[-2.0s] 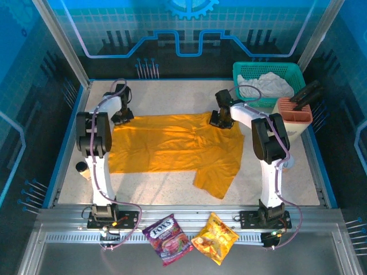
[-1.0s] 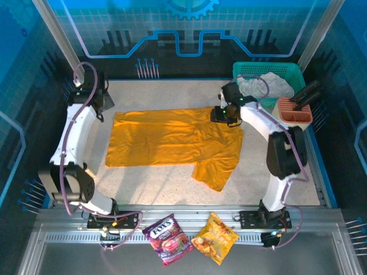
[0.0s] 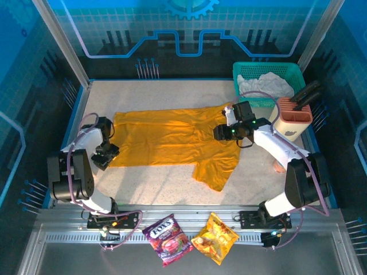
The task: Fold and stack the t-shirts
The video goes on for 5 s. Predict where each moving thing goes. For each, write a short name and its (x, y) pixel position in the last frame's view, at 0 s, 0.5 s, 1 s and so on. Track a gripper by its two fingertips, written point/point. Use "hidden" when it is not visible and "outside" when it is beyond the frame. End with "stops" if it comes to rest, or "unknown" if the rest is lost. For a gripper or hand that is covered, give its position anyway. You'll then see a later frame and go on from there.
orange t-shirt: (181, 140) (180, 141) (179, 141) (179, 141) (179, 141) (180, 141) (181, 141) (180, 139) (178, 135) (177, 131) (177, 129)
robot's left gripper: (106, 167)/(112, 160) (105, 168)/(110, 160) (107, 165)/(111, 161) (109, 163)/(109, 163) (113, 158)/(113, 158) (117, 151)/(117, 151) (115, 148)/(115, 148) (115, 148)/(115, 147) (112, 142)/(113, 142) (114, 139)/(114, 138) (112, 140)/(113, 139)
robot's right gripper: (215, 134)/(224, 134) (217, 134)/(226, 134) (219, 134)/(228, 133) (213, 134)/(222, 131) (212, 173)/(214, 156) (222, 196)/(219, 181) (222, 194)/(221, 189) (217, 171)/(217, 171) (221, 133)/(221, 132) (218, 114)/(218, 114) (221, 119)/(221, 119)

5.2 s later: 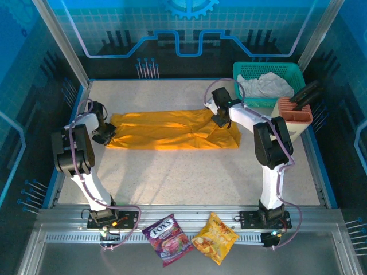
robot's left gripper: (110, 141)/(112, 139) (104, 139)/(112, 129) (103, 125)/(108, 119) (131, 134)/(131, 134) (138, 139)/(138, 139) (138, 139)/(138, 139) (137, 139)/(137, 139) (131, 121)/(132, 120) (137, 119)/(137, 119) (135, 130)/(135, 130) (143, 151)/(143, 151)
robot's right gripper: (222, 118)/(222, 118) (220, 115)/(223, 114) (212, 117)/(220, 119) (198, 133)/(206, 136) (199, 130)/(206, 134) (195, 123)/(199, 125) (189, 114)/(195, 117) (194, 112)/(197, 113) (214, 134)/(214, 134) (208, 125)/(208, 125) (198, 109)/(199, 109)

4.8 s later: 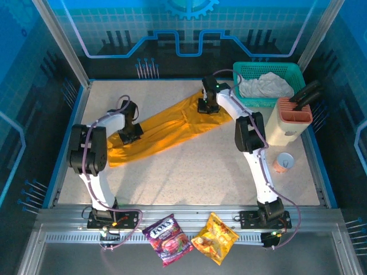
orange t-shirt: (171, 127) (171, 133) (171, 133) (172, 134) (178, 135) (186, 135) (190, 136) stops
robot's left gripper: (137, 140)/(137, 140) (148, 147)/(151, 146) (138, 149)/(140, 148) (139, 158)/(140, 157) (153, 166)/(154, 165) (180, 170)/(180, 170) (174, 163)/(182, 160) (144, 155)/(149, 152) (133, 161)/(138, 158) stops
robot's right gripper: (202, 114)/(202, 114) (198, 107)/(199, 108) (201, 116)/(201, 116) (188, 136)/(188, 136) (196, 128)/(196, 129) (201, 116)/(201, 116) (204, 116)/(205, 116) (181, 160)/(188, 155) (171, 189)/(179, 185) (169, 187)/(175, 184) (172, 186)/(177, 184)

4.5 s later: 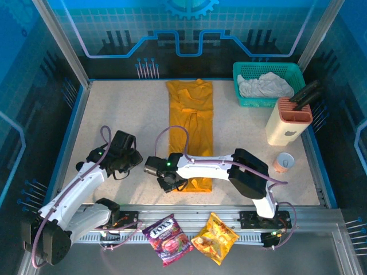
robot's left gripper: (133, 162)/(138, 159) (133, 163)/(139, 160) (134, 164)/(139, 161) (135, 165)/(140, 161) (145, 172)/(149, 169) (163, 181)/(168, 179) (166, 183)/(170, 181) (159, 185)/(167, 180) (160, 183)/(169, 178) (162, 183)/(171, 179) (163, 185)/(172, 180)
robot's right gripper: (169, 187)/(175, 184) (172, 186)/(177, 184) (173, 188)/(176, 186) (174, 186)/(174, 186) (182, 185)/(182, 185) (177, 185)/(177, 185) (179, 185)/(179, 185) (176, 184)/(176, 184) (177, 186)/(179, 186) (179, 185)/(179, 185) (190, 185)/(191, 185)

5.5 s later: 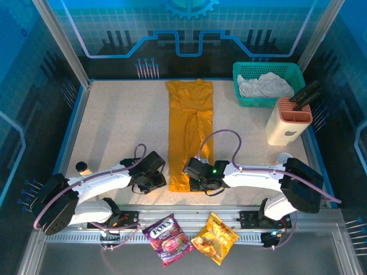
robot's left gripper: (154, 188)/(162, 185) (152, 162)/(164, 160) (163, 147)/(174, 166) (165, 182)/(160, 196) (175, 183)/(168, 196) (175, 184)/(168, 195) (172, 189)/(170, 192) (174, 186)/(174, 186) (172, 187)/(172, 187) (168, 189)/(168, 189) (166, 190)/(166, 191)
robot's right gripper: (195, 184)/(197, 184) (194, 169)/(203, 166) (213, 178)/(221, 160) (214, 190)/(215, 172) (216, 179)/(221, 162) (217, 179)/(221, 163) (217, 178)/(221, 162) (216, 186)/(218, 169) (211, 197)/(209, 179) (207, 197)/(205, 185) (205, 197)/(204, 191)

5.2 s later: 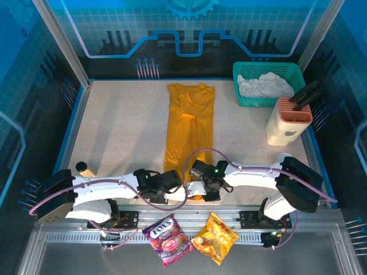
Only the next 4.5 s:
orange t-shirt: (189, 141) (189, 135) (190, 124) (189, 122) stops
robot's left gripper: (166, 191)/(166, 191) (172, 179)/(172, 179) (169, 132)/(169, 132) (175, 124)/(175, 124) (175, 118)/(175, 118) (163, 103)/(173, 117) (166, 110)/(170, 132) (175, 146)/(168, 165) (171, 145)/(166, 163) (173, 143)/(168, 160)
robot's right gripper: (205, 195)/(205, 194) (205, 176)/(205, 176) (209, 141)/(209, 141) (206, 126)/(206, 126) (207, 127)/(208, 126) (206, 119)/(215, 111) (210, 140)/(212, 127) (207, 163)/(206, 150) (207, 161)/(206, 149) (205, 160)/(205, 150)

